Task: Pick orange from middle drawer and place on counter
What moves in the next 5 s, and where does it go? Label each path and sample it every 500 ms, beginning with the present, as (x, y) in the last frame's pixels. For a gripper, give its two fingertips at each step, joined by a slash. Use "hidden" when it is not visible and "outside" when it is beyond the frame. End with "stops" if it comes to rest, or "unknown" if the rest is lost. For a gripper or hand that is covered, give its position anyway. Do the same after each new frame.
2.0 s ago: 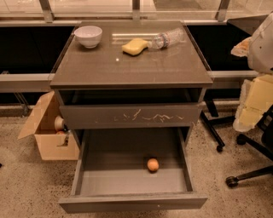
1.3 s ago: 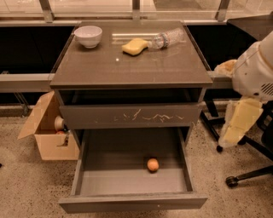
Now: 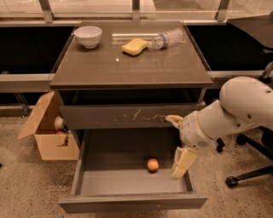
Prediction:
robot gripper: (166, 118)/(173, 178) (155, 132)/(161, 187) (151, 139)/(156, 189) (149, 142)/(154, 189) (157, 142)/(161, 185) (161, 141)/(164, 182) (161, 141)/(165, 179) (160, 141)/(163, 176) (156, 140)/(158, 174) (152, 142)/(155, 176) (149, 148)/(151, 174)

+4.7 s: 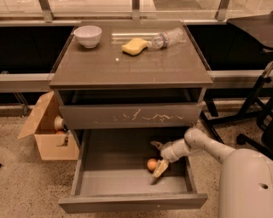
orange: (153, 164) (152, 164) (154, 163) (157, 161) (162, 152) (162, 146) (165, 133) (169, 117) (170, 111) (172, 91) (172, 77)
robot gripper: (151, 143)/(154, 177) (147, 150)/(149, 173) (148, 155)/(149, 170) (150, 154)/(151, 167) (154, 147)/(156, 160) (153, 141)/(156, 154) (155, 129)/(159, 142) (158, 112)/(163, 126) (158, 106)/(164, 121) (160, 87)/(165, 101) (161, 73)/(165, 88)

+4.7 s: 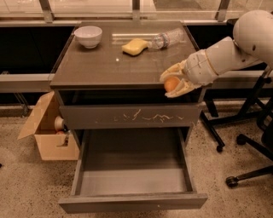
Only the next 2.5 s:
orange: (172, 84) (172, 74) (172, 64) (172, 56) (174, 54) (176, 53)
robot gripper: (160, 80)/(165, 95) (161, 69)/(165, 84) (162, 58)/(164, 73) (163, 49)/(164, 63) (166, 47)/(165, 59) (168, 46)/(167, 57)

